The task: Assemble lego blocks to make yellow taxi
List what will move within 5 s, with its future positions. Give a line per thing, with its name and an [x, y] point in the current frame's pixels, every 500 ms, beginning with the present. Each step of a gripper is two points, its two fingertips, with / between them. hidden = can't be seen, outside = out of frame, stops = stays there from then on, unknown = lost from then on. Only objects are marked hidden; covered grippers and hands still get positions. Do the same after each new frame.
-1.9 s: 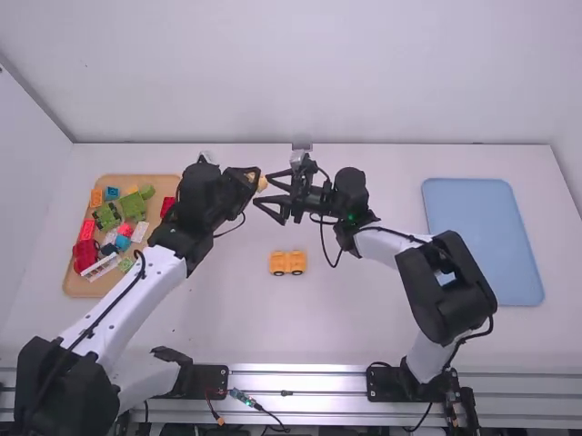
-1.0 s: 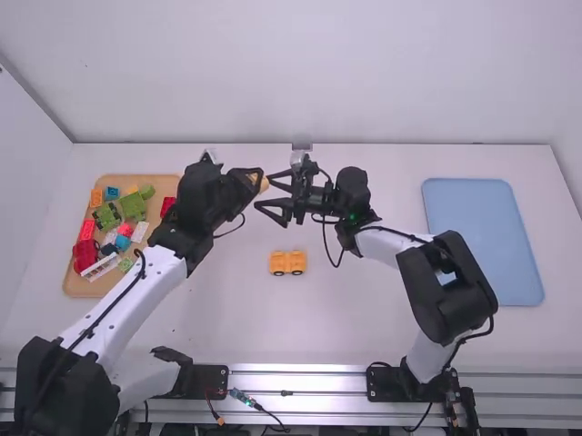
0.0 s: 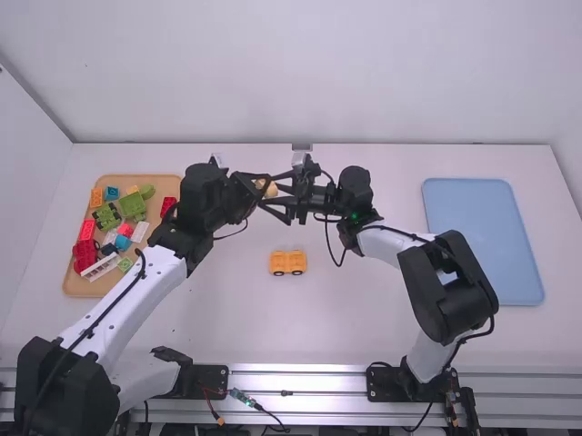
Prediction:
small yellow lego block: [267, 188] [266, 187] [264, 184] [263, 185] [281, 180] [309, 185] [336, 200] [341, 230] [342, 248] [344, 255] [346, 261]
robot's left gripper: [264, 183]/[267, 178] [263, 183]/[266, 177] [260, 181]/[263, 175] [257, 189]/[269, 170] [249, 187]/[266, 159] [227, 187]/[247, 160] [216, 188]/[239, 161] [211, 190]/[235, 163] [210, 194]/[236, 168] stops
robot's right gripper: [260, 202]/[266, 181] [261, 196]/[266, 182] [263, 192]/[266, 183] [261, 194]/[265, 185] [274, 188]/[278, 181] [314, 188]/[321, 185] [332, 201]/[341, 199] [338, 243]/[347, 242] [339, 256]/[349, 256] [338, 262]/[351, 262] [334, 271]/[363, 272]

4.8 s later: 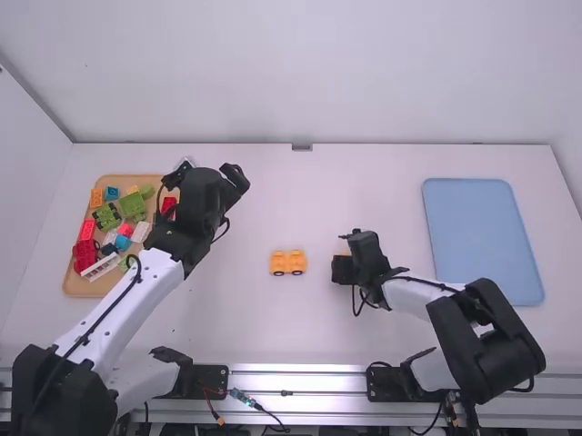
robot's left gripper: [210, 194]/[236, 168] [207, 192]/[238, 170] [217, 175]/[257, 182] [211, 188]/[236, 215] [213, 183]/[236, 214] [217, 187]/[237, 219] [217, 185]/[237, 218] [218, 182]/[238, 216] stops
robot's right gripper: [333, 263]/[357, 264] [329, 257]/[364, 257] [336, 247]/[372, 247] [329, 258]/[365, 256] [327, 262]/[359, 259] [332, 265]/[354, 262] [337, 264]/[349, 262] [338, 262]/[350, 260] [339, 261]/[349, 257] [333, 266]/[340, 259] [340, 257]/[342, 250]

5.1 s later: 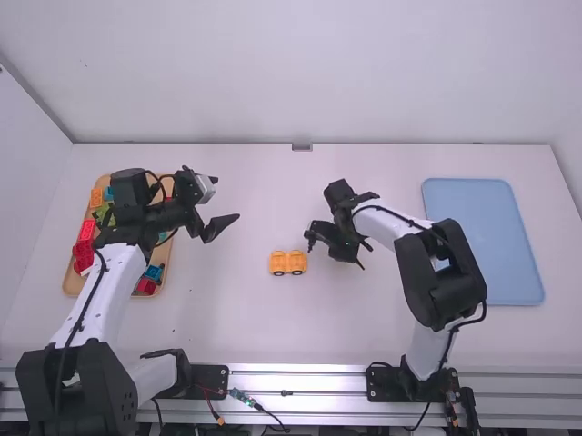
small yellow lego block: [337, 255] [333, 257] [329, 259] stops
robot's left gripper: [218, 180]/[238, 214] [218, 180]/[238, 214] [219, 183]/[238, 217] [237, 206]/[247, 246] [256, 216]/[261, 251] [279, 237]/[278, 273] [281, 238]/[284, 273] [282, 245]/[287, 280] [285, 243]/[289, 276] stops
robot's right gripper: [338, 257]/[340, 249] [328, 265]/[326, 254] [334, 268]/[331, 243] [334, 247]/[335, 221] [347, 234]/[354, 197] [338, 247]/[343, 210] [339, 272]/[338, 236] [335, 270]/[330, 236] [334, 272]/[329, 238] [329, 273]/[322, 239] [327, 273]/[322, 242]

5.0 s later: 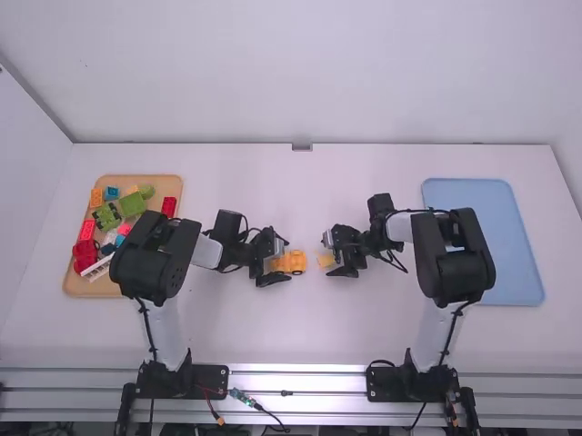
small yellow lego block: [326, 260] [326, 260] [326, 260] [326, 261] [326, 262] [326, 262] [326, 257] [321, 256] [314, 257] [311, 253] [305, 251]
robot's right gripper: [327, 273]/[322, 242] [328, 274]/[324, 252] [327, 269]/[323, 251] [327, 267]/[324, 255] [327, 266]/[325, 256] [326, 266]/[325, 256] [326, 261]/[324, 252] [322, 260]/[319, 250] [317, 259]/[314, 249] [313, 257]/[312, 247] [304, 255]/[304, 245]

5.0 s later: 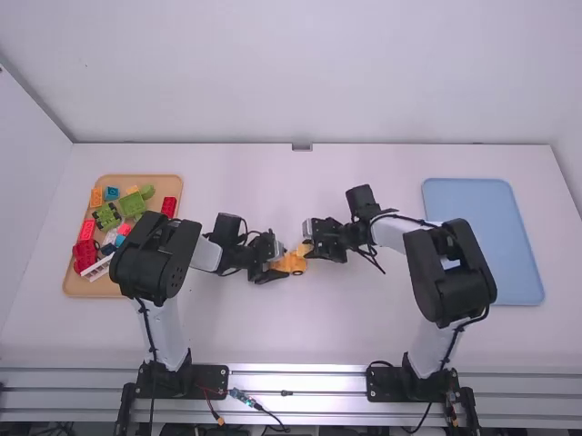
small yellow lego block: [305, 251] [297, 259] [297, 256] [294, 259] stops
robot's right gripper: [304, 255]/[304, 245] [298, 262]/[297, 252] [298, 261]/[297, 251] [295, 262]/[295, 252] [296, 263]/[295, 253] [297, 264]/[296, 254] [297, 271]/[297, 249] [302, 269]/[301, 245] [295, 255]/[295, 255] [293, 257]/[293, 257] [291, 257]/[291, 257]

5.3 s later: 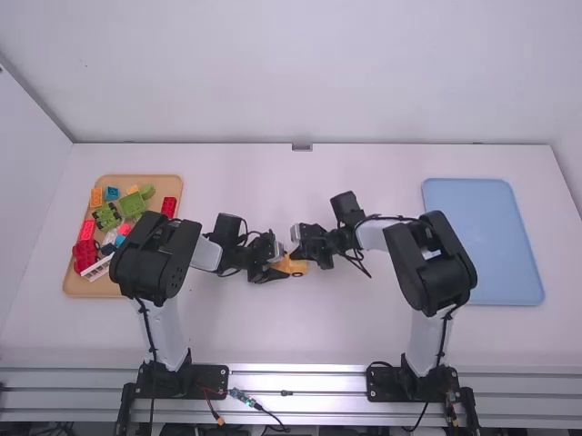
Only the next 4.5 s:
robot's left gripper: [286, 255]/[288, 274] [287, 254]/[288, 273] [287, 254]/[288, 273] [287, 254]/[288, 273] [287, 252]/[289, 271] [287, 253]/[288, 273] [286, 245]/[289, 277] [260, 226]/[265, 256] [167, 176]/[199, 188] [106, 184]/[143, 177]
robot's right gripper: [291, 258]/[291, 258] [290, 259]/[290, 259] [294, 259]/[294, 259] [295, 260]/[295, 260] [306, 240]/[306, 240] [317, 224]/[326, 190] [318, 215]/[334, 186] [318, 213]/[335, 184] [318, 211]/[335, 182] [317, 207]/[336, 179]

